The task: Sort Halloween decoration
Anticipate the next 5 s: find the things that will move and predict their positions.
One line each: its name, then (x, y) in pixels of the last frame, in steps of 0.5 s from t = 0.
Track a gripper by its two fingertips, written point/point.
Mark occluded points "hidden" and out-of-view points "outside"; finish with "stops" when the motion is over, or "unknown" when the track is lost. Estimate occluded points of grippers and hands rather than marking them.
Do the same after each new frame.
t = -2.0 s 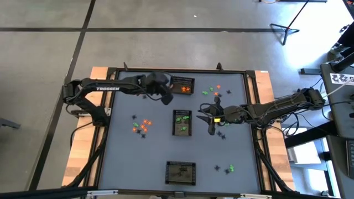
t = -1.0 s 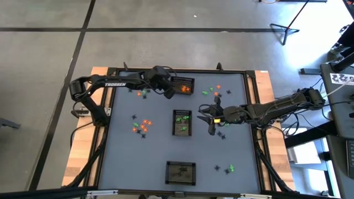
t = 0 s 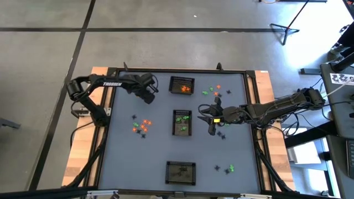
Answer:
black toy spider: hidden hidden hidden hidden hidden hidden (174, 123) (175, 127) (175, 131) (175, 131) (177, 142)
robot's left gripper: (142, 93)/(145, 95) (148, 93)/(150, 95) (148, 97)/(151, 99) (149, 99)/(149, 100) (152, 98)/(152, 98) (166, 104)/(166, 104) (173, 116)/(173, 116) (177, 127)/(177, 127) (176, 131)/(176, 131) (176, 130)/(176, 131) (173, 123)/(175, 127)
robot's right gripper: (198, 117)/(199, 112) (198, 117)/(199, 112) (197, 117)/(198, 113) (196, 118)/(198, 113) (196, 118)/(198, 113) (187, 124)/(188, 119) (179, 126)/(179, 121) (173, 135)/(173, 130) (173, 133)/(173, 130) (173, 133)/(173, 133) (178, 150)/(178, 150)

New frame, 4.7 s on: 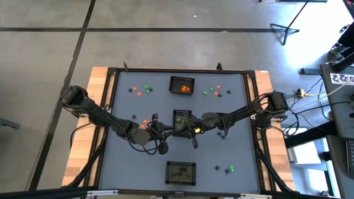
black toy spider: (174, 130) (178, 150) (182, 170) (180, 173) stops
black toy spider: (217, 167) (217, 167) (217, 167) (217, 167) hidden hidden hidden hidden hidden (184, 177) (185, 176)
robot's right gripper: (174, 136)/(174, 136) (182, 161)/(182, 161) (186, 172)/(185, 171) (189, 175)/(185, 169) (207, 168)/(205, 163) (216, 173)/(215, 168) (217, 168)/(217, 164) (212, 164)/(212, 163) (195, 183)/(194, 182) (186, 183)/(185, 180) (201, 174)/(199, 169)

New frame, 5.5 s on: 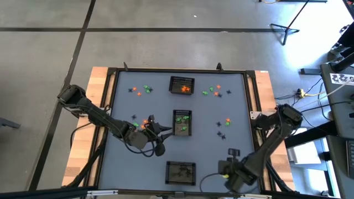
green toy decoration: hidden hidden hidden hidden hidden hidden (184, 119) (178, 126) stops
robot's left gripper: (172, 129)/(173, 133) (172, 128)/(174, 132) (172, 126)/(174, 130) (172, 127)/(173, 131) (172, 125)/(174, 129) (172, 126)/(174, 130) (171, 126)/(172, 130) (168, 124)/(170, 128) (150, 120)/(152, 123) stops
robot's right gripper: (226, 171)/(227, 166) (229, 173)/(230, 167) (231, 170)/(232, 165) (231, 165)/(232, 163) (220, 147)/(221, 145) (190, 131)/(190, 130) (184, 121)/(184, 119) (182, 123)/(182, 118) (183, 127)/(182, 122) stops

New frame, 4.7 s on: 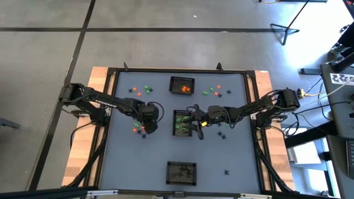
robot's left gripper: (149, 119)/(151, 122) (153, 118)/(155, 121) (155, 114)/(157, 117) (155, 112)/(157, 115) (155, 112)/(156, 115) (145, 99)/(147, 102) (130, 101)/(133, 104) (129, 103)/(132, 105) (139, 115)/(144, 120) (144, 119)/(148, 126) (143, 117)/(148, 123)

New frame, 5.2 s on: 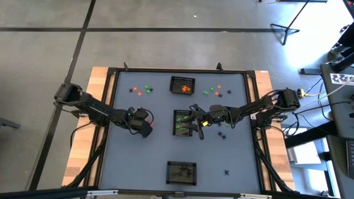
robot's left gripper: (144, 118)/(147, 122) (152, 118)/(152, 118) (155, 116)/(155, 117) (146, 117)/(149, 121) (146, 117)/(148, 120) (155, 114)/(155, 114) (173, 99)/(173, 99) (179, 82)/(179, 82) (182, 80)/(184, 82) (170, 91)/(171, 94) (155, 115)/(156, 118)
robot's right gripper: (182, 127)/(181, 122) (182, 127)/(181, 122) (182, 127)/(182, 122) (182, 127)/(182, 122) (182, 127)/(182, 122) (183, 126)/(182, 122) (191, 124)/(190, 119) stops

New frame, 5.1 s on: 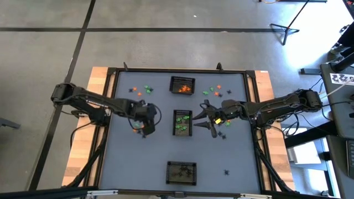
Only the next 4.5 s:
orange toy spider: hidden hidden hidden hidden hidden hidden hidden hidden (174, 84) (182, 83)
robot's left gripper: (153, 117)/(154, 120) (153, 120)/(155, 124) (151, 120)/(154, 125) (151, 120)/(153, 125) (153, 122)/(153, 122) (155, 119)/(155, 119) (166, 114)/(166, 114) (171, 98)/(171, 98) (174, 83)/(174, 83) (184, 79)/(184, 79)

